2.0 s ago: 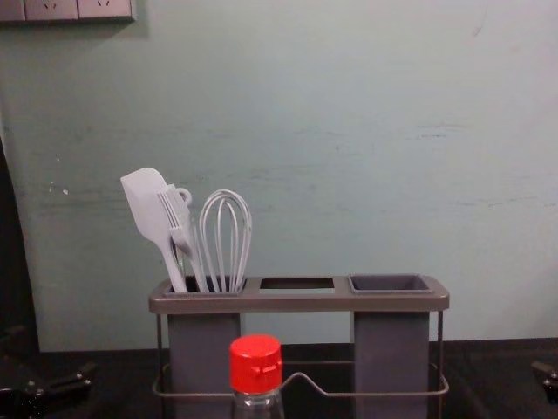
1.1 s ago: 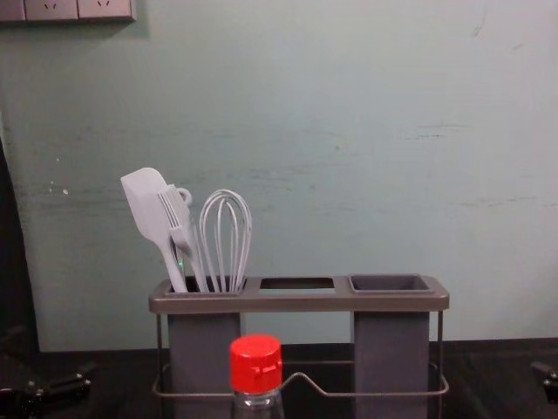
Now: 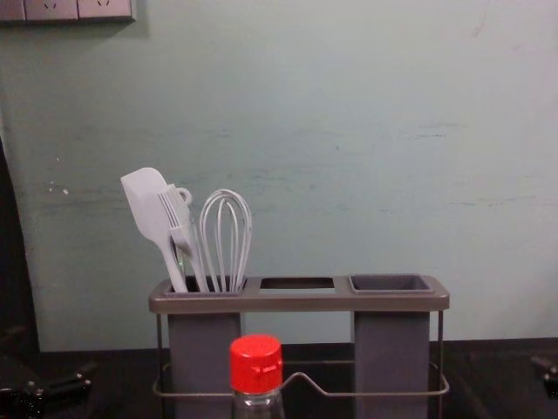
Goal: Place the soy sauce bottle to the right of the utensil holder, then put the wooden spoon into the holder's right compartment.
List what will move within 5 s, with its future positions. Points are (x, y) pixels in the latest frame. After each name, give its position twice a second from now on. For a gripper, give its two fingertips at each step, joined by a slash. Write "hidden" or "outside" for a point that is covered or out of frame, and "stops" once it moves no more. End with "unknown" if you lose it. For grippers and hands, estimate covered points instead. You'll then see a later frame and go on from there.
soy sauce bottle with red cap: (256, 379) (256, 379) (256, 379) (256, 379) (256, 379) (256, 379) (256, 379) (256, 379) (254, 379) (339, 380) (447, 382)
robot's right gripper: (540, 367)/outside outside outside (416, 386)/(462, 328) (290, 402)/(340, 339) (229, 413)/(284, 348) (221, 405)/(277, 342) (230, 392)/(266, 352) (240, 383)/(261, 359) (276, 343)/(297, 320) (546, 334)/outside

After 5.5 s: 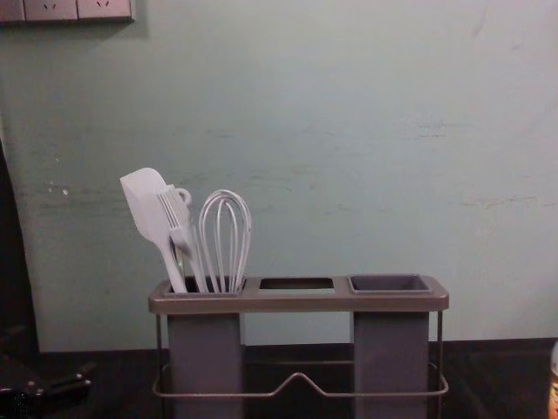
soy sauce bottle with red cap: (555, 384) (523, 361) (494, 343) (485, 345) (486, 347) stops
robot's right gripper: outside (519, 268)/(536, 258) (487, 277)/(504, 268) (478, 281)/(495, 271) (475, 281)/(497, 269) (466, 288)/(508, 264) (480, 257)/(530, 226) (460, 238)/(506, 196) (329, 369)/(383, 309) outside outside

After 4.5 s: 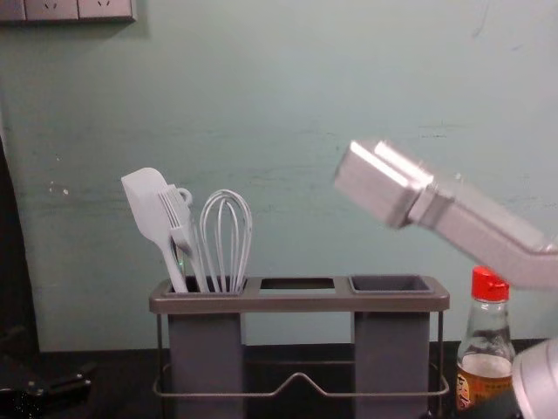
wooden spoon: hidden hidden hidden hidden hidden hidden hidden (332, 345) (389, 218) (402, 139) (366, 138)
robot's right gripper: outside outside outside outside outside outside outside (290, 346)/(351, 297) (336, 121)/(406, 88) (344, 54)/(410, 27) (314, 72)/(370, 47)

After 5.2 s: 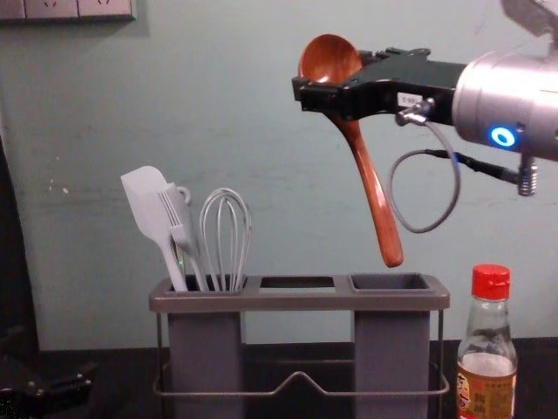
wooden spoon: (351, 138) (342, 159) (354, 191) (377, 206) (387, 228) (394, 253) (391, 273) (387, 285) (386, 289) (369, 288) (365, 287)
robot's right gripper: (300, 90)/(353, 64) (292, 113)/(343, 87) (303, 147)/(353, 121) (332, 154)/(383, 129) (357, 166)/(408, 141) (368, 201)/(417, 176) (359, 226)/(408, 199) (355, 239)/(403, 213) (355, 247)/(403, 220) (352, 254)/(408, 221) (352, 252)/(408, 220)

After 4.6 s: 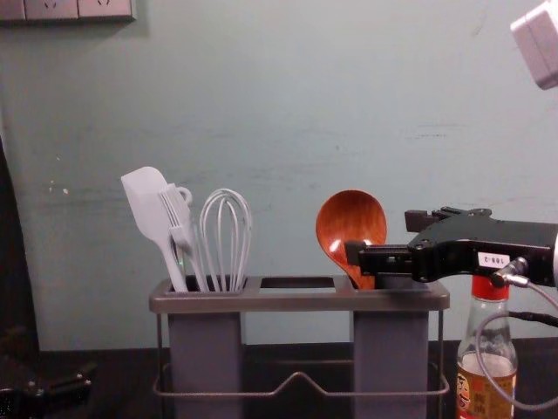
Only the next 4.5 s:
robot's right gripper: (352, 254)/(408, 221) (353, 251)/(411, 218) (398, 231)/(467, 198) (472, 305)/outside (495, 395)/outside (497, 408)/outside (502, 405)/outside stops

